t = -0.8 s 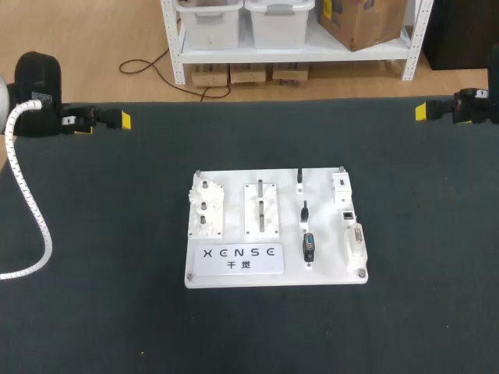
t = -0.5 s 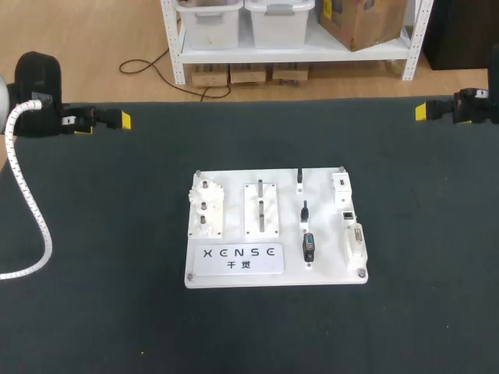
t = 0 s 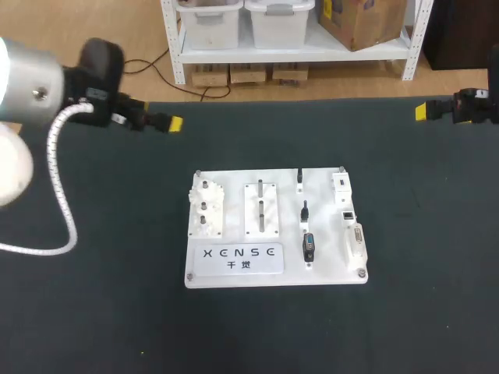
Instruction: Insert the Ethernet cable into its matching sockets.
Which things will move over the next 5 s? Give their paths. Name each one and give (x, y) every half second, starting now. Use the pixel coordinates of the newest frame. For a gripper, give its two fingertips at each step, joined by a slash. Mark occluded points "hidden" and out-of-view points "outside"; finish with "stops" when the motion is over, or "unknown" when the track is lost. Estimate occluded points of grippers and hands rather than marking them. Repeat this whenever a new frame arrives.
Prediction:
black Ethernet plug: (305, 212) (305, 212) (305, 212) (305, 212) (305, 212) (305, 212) (305, 212) (305, 212) (305, 212) (308, 209) (316, 200)
robot's left gripper: (143, 109)/(175, 124) (202, 122)/(219, 153) (218, 146)/(222, 183) (218, 176)/(224, 215) stops
robot's right gripper: (419, 116)/(453, 118) (419, 116)/(453, 118) (419, 116)/(453, 118) (419, 116)/(453, 118) (419, 116)/(453, 118) (339, 135)/(378, 133) (294, 187)/(339, 183) (288, 212)/(335, 206) (294, 213)/(322, 209) (302, 212)/(308, 211) (308, 202)/(315, 201)

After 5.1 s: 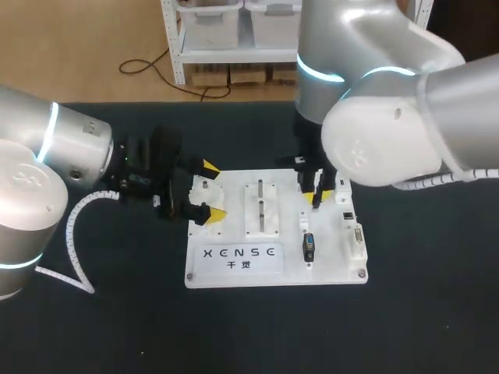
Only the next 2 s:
black Ethernet plug: (317, 199) (345, 201) (351, 203) (349, 204) (349, 207)
robot's right gripper: (313, 200)/(319, 199) (345, 201)/(351, 200) (349, 203)/(356, 202) (346, 204)/(353, 203) (346, 208)/(353, 207)

